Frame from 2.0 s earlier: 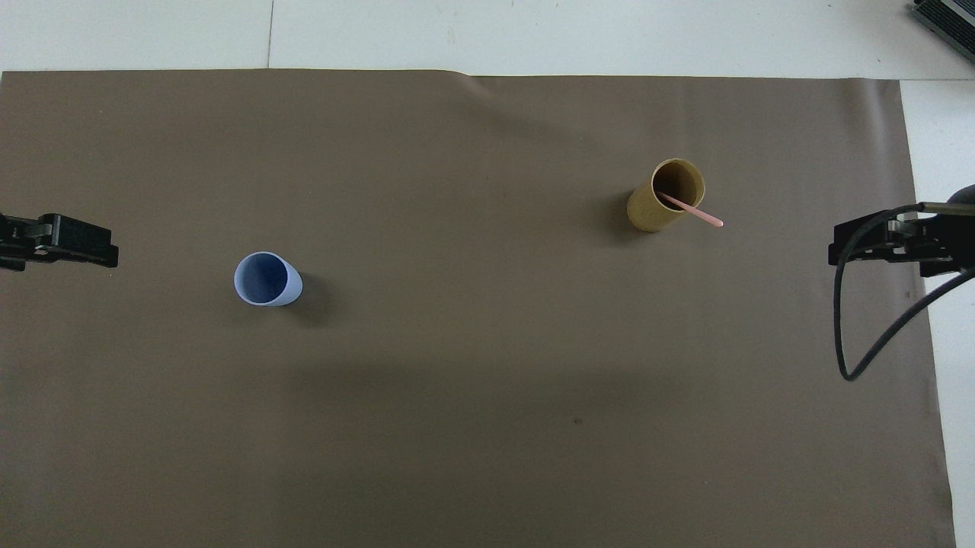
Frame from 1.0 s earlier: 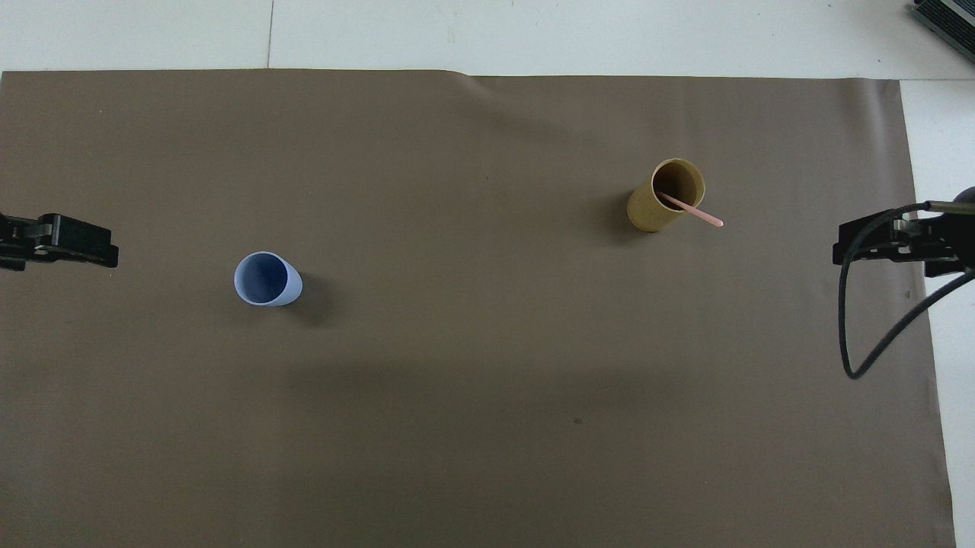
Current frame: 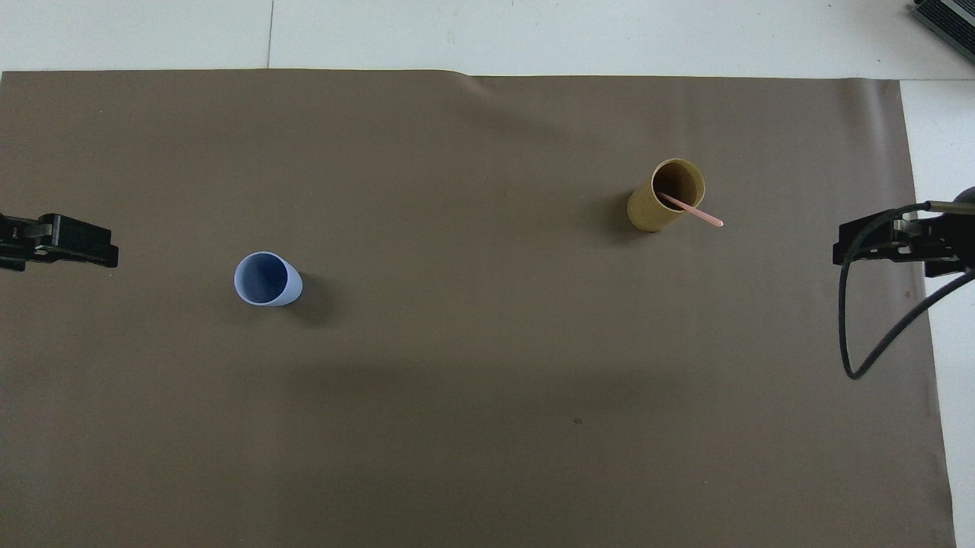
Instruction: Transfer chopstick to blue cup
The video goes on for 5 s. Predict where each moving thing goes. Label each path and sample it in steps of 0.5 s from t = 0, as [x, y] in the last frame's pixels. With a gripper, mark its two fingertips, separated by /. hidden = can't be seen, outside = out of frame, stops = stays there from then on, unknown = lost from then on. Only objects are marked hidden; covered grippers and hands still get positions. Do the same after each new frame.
robot's left gripper: [106, 255]/[17, 260] [106, 255]/[17, 260] [106, 255]/[17, 260] [106, 255]/[17, 260] [106, 255]/[17, 260] [106, 255]/[17, 260] [106, 255]/[17, 260] [107, 253]/[18, 258] [187, 255]/[118, 259] [267, 264]/[209, 271] [270, 277]/[216, 284]
robot's right gripper: [926, 266]/[839, 255] [926, 266]/[839, 255] [926, 266]/[839, 255] [926, 266]/[839, 255] [926, 266]/[839, 255] [927, 265]/[840, 254] [928, 265]/[841, 254] [928, 265]/[841, 254] [928, 265]/[842, 254] [931, 266]/[844, 254] [925, 238]/[840, 226]

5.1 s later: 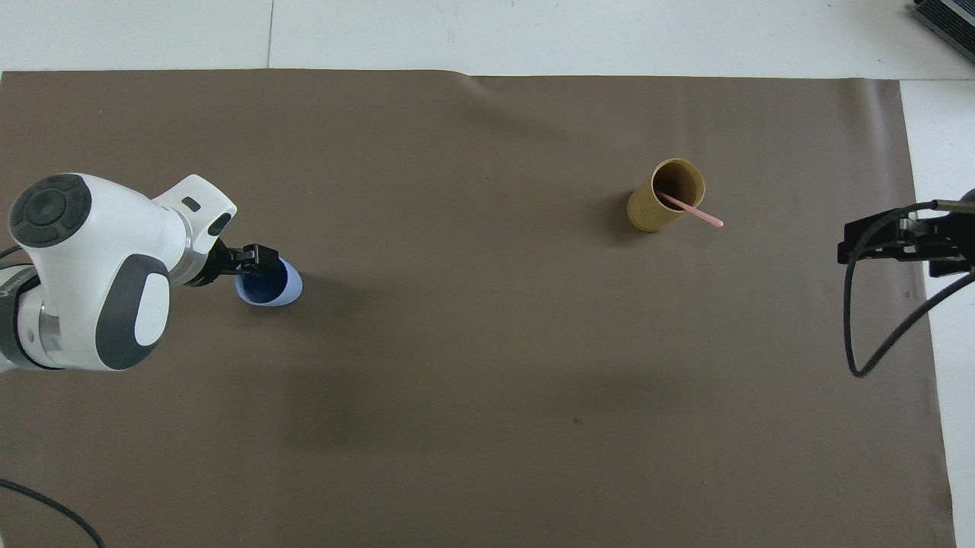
blue cup: [268, 280] [282, 258] [367, 237] [463, 251] [486, 260] stops
pink chopstick: [689, 209] [689, 209] [689, 209] [689, 209] [689, 209] [689, 209] [688, 208] [687, 206] [686, 196] [692, 185] [703, 188]
robot's left gripper: [268, 278]/[220, 284] [249, 260]/[246, 260] [352, 225]/[349, 225] [449, 252]/[446, 251] [463, 257]/[461, 257] [483, 247]/[442, 248] [400, 211]/[333, 216] [232, 234]/[154, 227] [111, 270]/[25, 263] stops
robot's right gripper: [923, 237]/[837, 226] [921, 235]/[835, 224] [920, 232]/[835, 221] [921, 218]/[835, 208] [863, 217]/[783, 211] [792, 208]/[723, 209] [755, 205]/[695, 225] [730, 215]/[706, 225] [719, 208]/[714, 211] [727, 194]/[721, 197] [764, 197]/[757, 199]

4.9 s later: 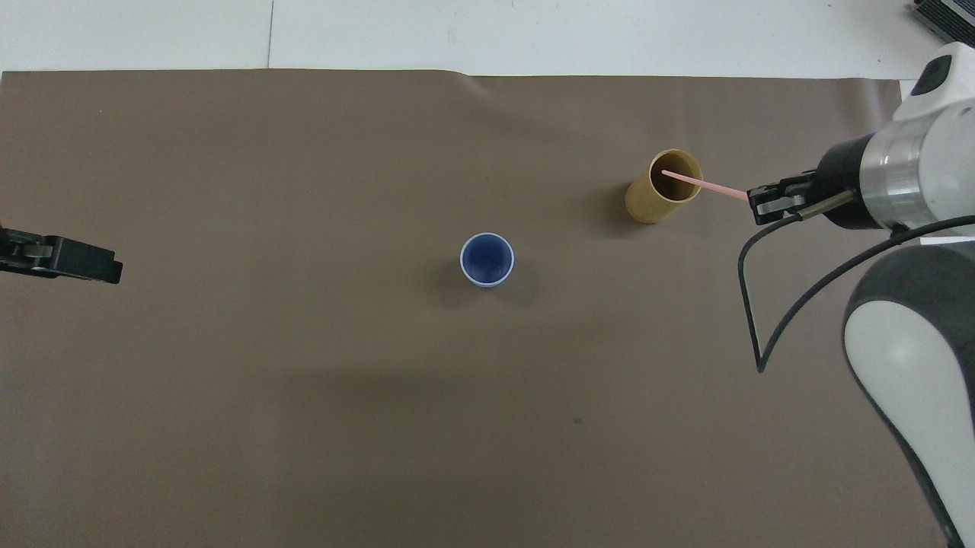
pink chopstick: [710, 186] [687, 193] [593, 227] [513, 248] [500, 266] [491, 273] [491, 271] [498, 280] stops
robot's right gripper: [758, 195]/[751, 198] [718, 208]/[711, 208] [610, 245]/[603, 244] [544, 267]/[537, 265] [503, 289]/[496, 287] [508, 282]/[501, 280] [508, 275]/[501, 273] [518, 278]/[492, 268] [549, 273]/[494, 250] [724, 229]/[651, 207] [868, 241]/[789, 222]

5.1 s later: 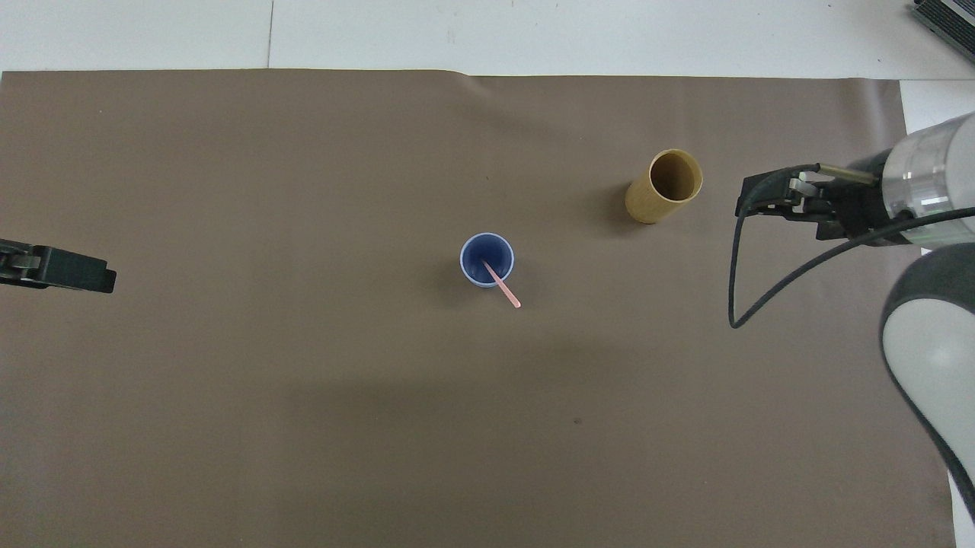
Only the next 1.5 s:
robot's right gripper: [885, 243]/[803, 224] [915, 259]/[826, 241] stops

